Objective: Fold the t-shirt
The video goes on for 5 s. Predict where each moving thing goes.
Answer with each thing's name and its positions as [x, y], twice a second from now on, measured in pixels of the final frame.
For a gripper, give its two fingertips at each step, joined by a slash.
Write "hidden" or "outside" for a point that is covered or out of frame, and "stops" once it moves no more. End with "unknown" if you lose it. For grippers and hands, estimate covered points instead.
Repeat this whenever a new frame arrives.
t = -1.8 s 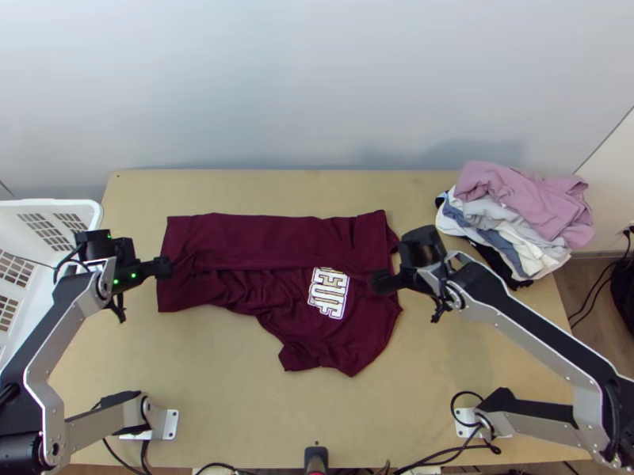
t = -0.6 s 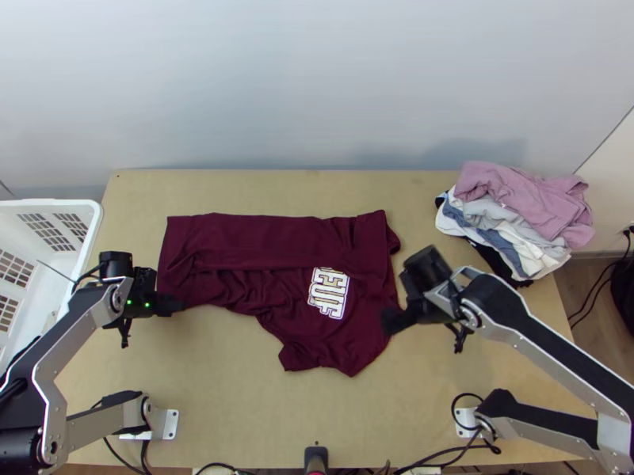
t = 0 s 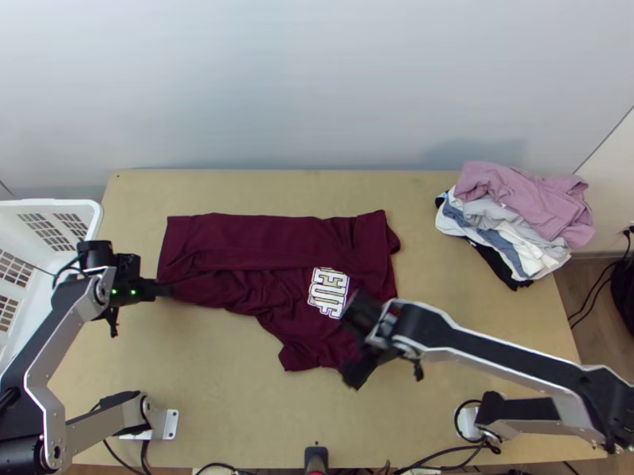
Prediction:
maroon t-shirt: [295, 278] [295, 278] [293, 276] [289, 272] [287, 269] [286, 265] [285, 258] [285, 246] [285, 239] stops
robot's left gripper: [156, 288]/[156, 288] [145, 281]/[145, 281] [141, 278]/[141, 278] [132, 285]/[132, 285] [130, 299]/[130, 299] [130, 294]/[130, 294] [133, 255]/[133, 255] [142, 220]/[142, 220] [146, 219]/[165, 215] [138, 231]/[165, 225] [145, 238]/[173, 232]
robot's right gripper: [345, 374]/[370, 345] [337, 380]/[358, 350] [348, 351]/[350, 349] [368, 319]/[368, 319] [385, 331]/[385, 331] [381, 306]/[381, 305] [377, 244]/[377, 244] [376, 205]/[376, 205] [363, 207]/[383, 204] [350, 202]/[381, 200] [338, 206]/[370, 203]

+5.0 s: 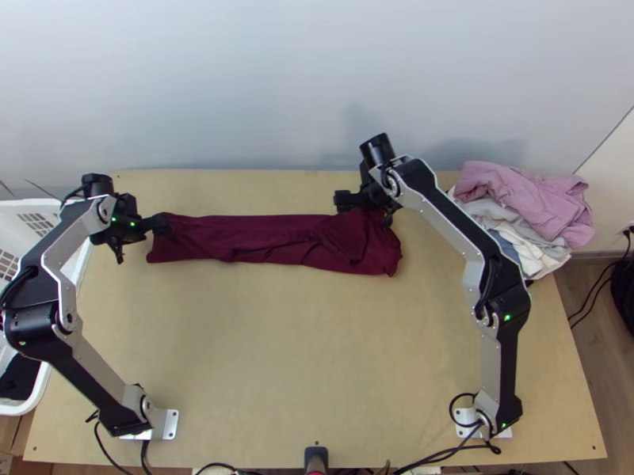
maroon t-shirt: [285, 239] [289, 240] [293, 240] [289, 239] [268, 238] [249, 236] [262, 234] [280, 238] [287, 241] stops
robot's left gripper: [145, 238]/[173, 232] [163, 245]/[186, 241] [187, 253]/[188, 252] [177, 235]/[178, 235] [147, 221]/[149, 221] [112, 215]/[113, 214] [185, 198]/[186, 198] [270, 217]/[271, 217] [290, 204]/[317, 207] [240, 199]/[268, 197] [202, 226]/[229, 222]
robot's right gripper: [338, 206]/[370, 203] [330, 210]/[362, 206] [308, 230]/[339, 225] [298, 248]/[328, 243] [300, 235]/[331, 234] [322, 210]/[355, 213] [335, 204]/[368, 209] [348, 196]/[381, 204] [354, 195]/[386, 203] [327, 202]/[359, 205] [266, 234]/[296, 229]

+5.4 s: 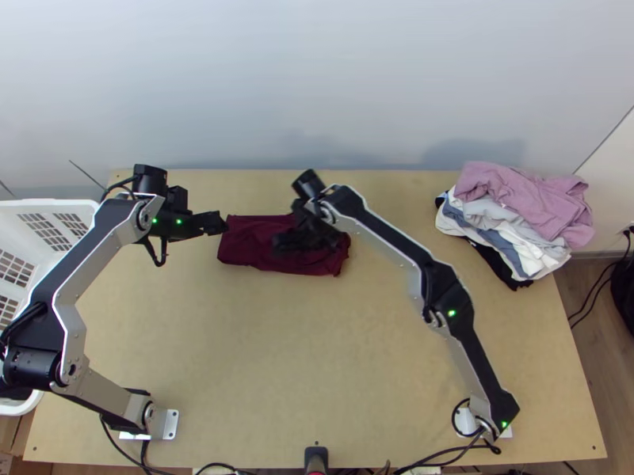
maroon t-shirt: [287, 241] [288, 241] [288, 241] [288, 241] [296, 241] [298, 241] [298, 241] [298, 241] [298, 241] [299, 240] [304, 231]
robot's left gripper: [201, 233]/[228, 228] [211, 232]/[238, 229] [220, 235]/[248, 233] [229, 245]/[256, 244] [219, 242]/[246, 241] [209, 220]/[238, 218] [184, 224]/[213, 219] [178, 229]/[206, 224] [177, 235]/[206, 229] stops
robot's right gripper: [274, 252]/[303, 247] [321, 252]/[351, 250] [308, 242]/[338, 227] [297, 252]/[325, 236] [324, 253]/[353, 239] [295, 265]/[320, 239] [287, 277]/[297, 244] [287, 267]/[293, 235] [291, 274]/[293, 242] [297, 257]/[299, 226] [299, 234]/[299, 230]

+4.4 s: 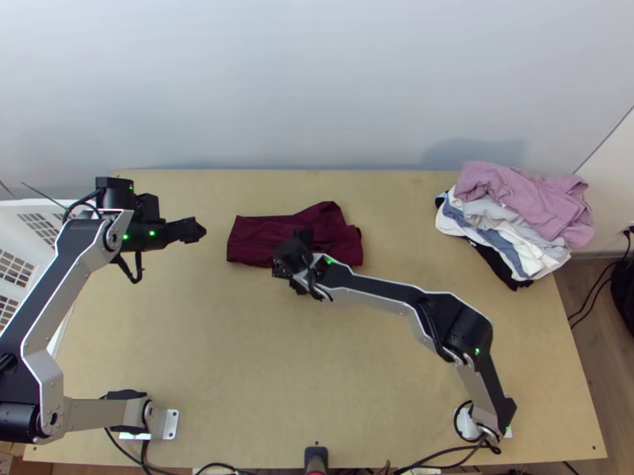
maroon t-shirt: [298, 241] [303, 233] [308, 224] [355, 166] [525, 127] [602, 177] [592, 190] [568, 190] [545, 189] [539, 193] [538, 197]
robot's left gripper: [177, 237]/[206, 231] [176, 236]/[205, 231] [174, 236]/[203, 230] [169, 248]/[198, 241] [169, 269]/[199, 262] [169, 279]/[199, 273] [152, 280]/[183, 273] [145, 285]/[176, 277] [145, 284]/[176, 277] [151, 284]/[181, 277] [152, 288]/[183, 282]
robot's right gripper: [297, 261]/[299, 230] [297, 237]/[298, 231] [307, 203]/[309, 199] [358, 140]/[363, 136] [567, 97]/[576, 95] outside [600, 150]/[607, 151] [553, 161]/[559, 161] [520, 187]/[561, 187] [542, 144]/[594, 152] [522, 163]/[562, 176]

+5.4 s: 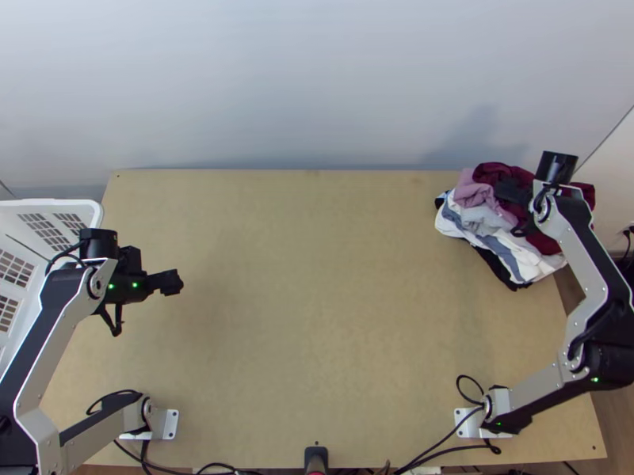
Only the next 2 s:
robot's left gripper: [152, 291]/[183, 284] [143, 277]/[176, 270] [119, 258]/[156, 252] [114, 269]/[152, 264] [116, 283]/[154, 280]
robot's right gripper: [511, 190]/[548, 203] [526, 143]/[569, 156] [495, 185]/[543, 191] [464, 269]/[510, 267] [459, 288]/[501, 288]

